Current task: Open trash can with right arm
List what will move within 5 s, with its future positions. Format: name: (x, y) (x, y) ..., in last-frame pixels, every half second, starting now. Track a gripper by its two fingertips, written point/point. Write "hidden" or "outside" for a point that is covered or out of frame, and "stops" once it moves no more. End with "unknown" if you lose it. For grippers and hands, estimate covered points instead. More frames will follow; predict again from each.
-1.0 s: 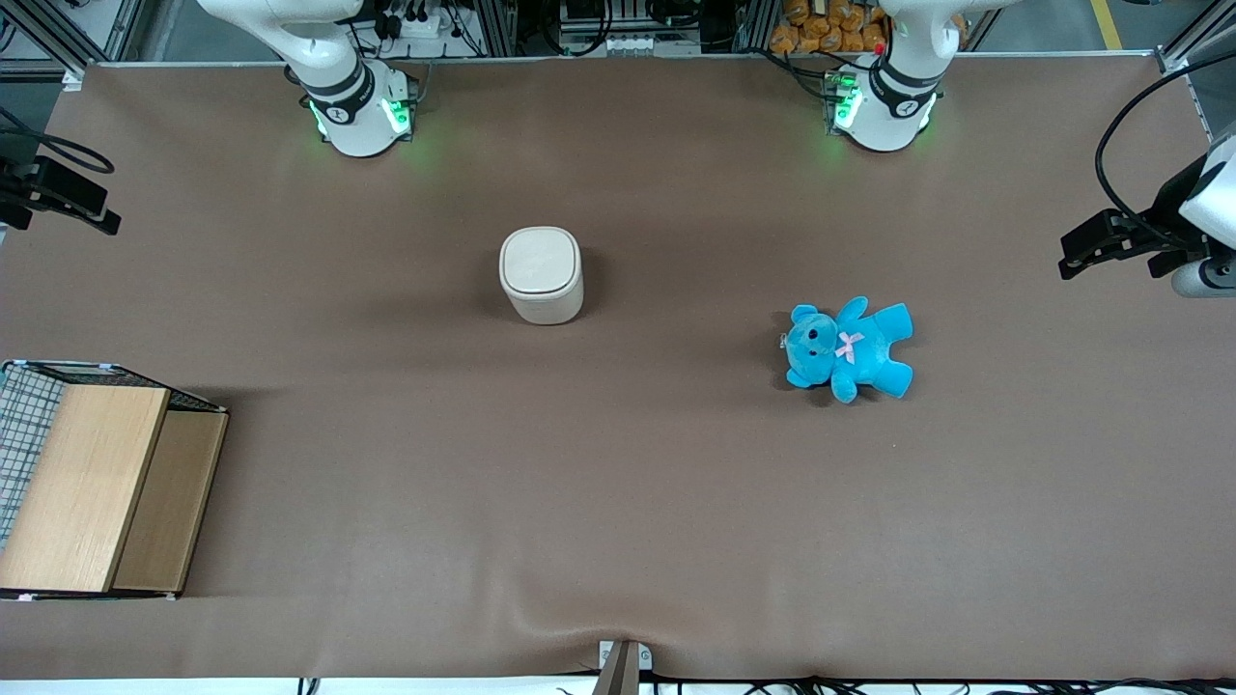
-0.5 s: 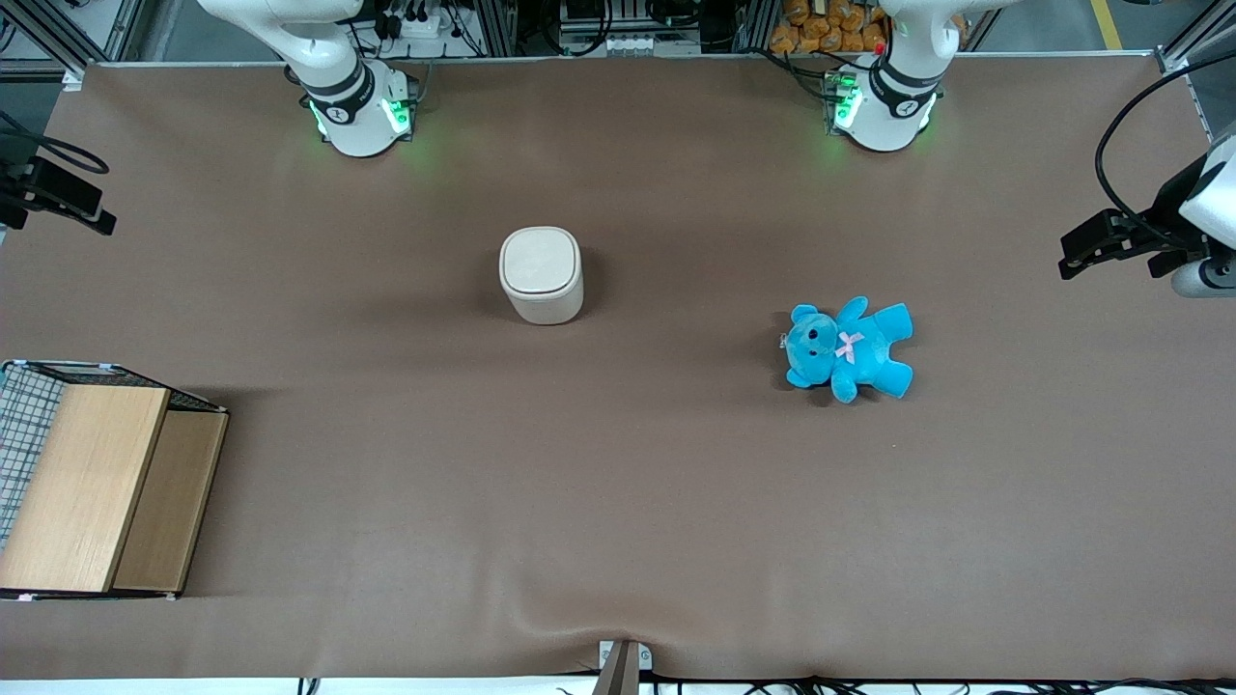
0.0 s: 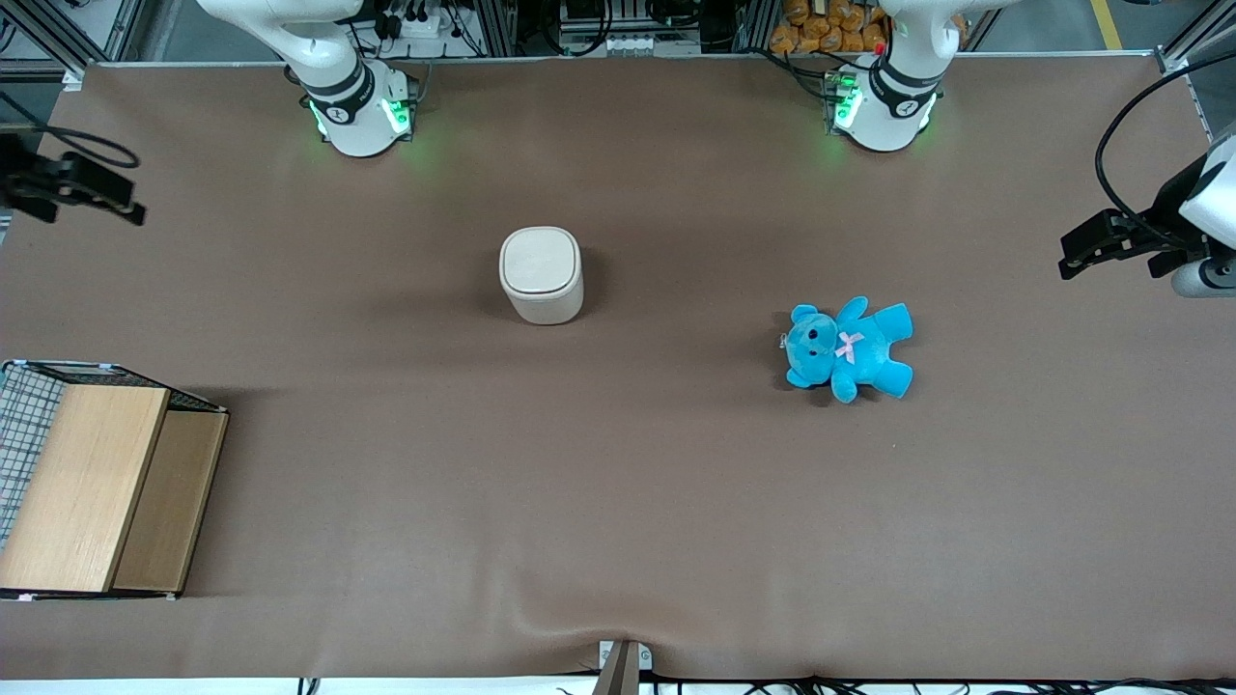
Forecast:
gripper: (58, 216)/(139, 218) (183, 219)/(260, 212) (300, 214)/(338, 209) (412, 195)/(413, 195) (453, 213)/(454, 213) (507, 238)/(508, 238) (513, 257)/(514, 257) (516, 259)/(517, 259) (517, 260)/(517, 260) (517, 258)/(517, 258) (493, 227)/(496, 227)

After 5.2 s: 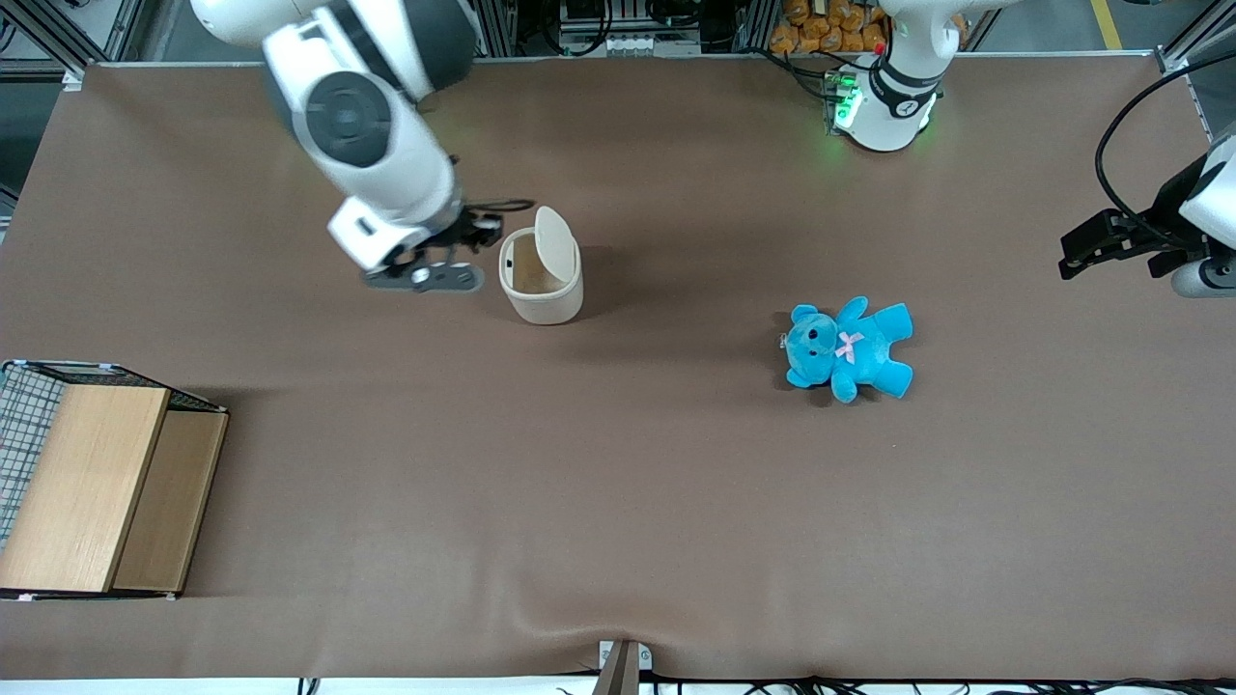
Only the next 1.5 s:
gripper: (453, 246)/(473, 247) (312, 282)/(379, 293) (106, 272)/(177, 276) (36, 211)/(113, 215)

